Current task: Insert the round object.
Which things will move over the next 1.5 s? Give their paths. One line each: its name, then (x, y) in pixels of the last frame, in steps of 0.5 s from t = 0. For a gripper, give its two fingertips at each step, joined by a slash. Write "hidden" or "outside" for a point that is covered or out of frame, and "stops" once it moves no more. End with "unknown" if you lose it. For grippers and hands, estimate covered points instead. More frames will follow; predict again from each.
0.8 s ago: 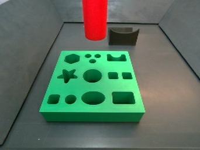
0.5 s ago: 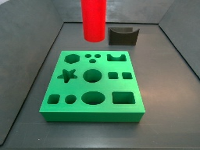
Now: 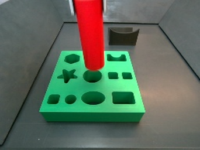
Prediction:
red cylinder: (92, 33) (90, 45) (89, 52) (87, 63)
robot gripper: (73, 15)/(105, 13) (73, 30)/(102, 27) (74, 37)/(101, 35) (73, 49)/(99, 48)

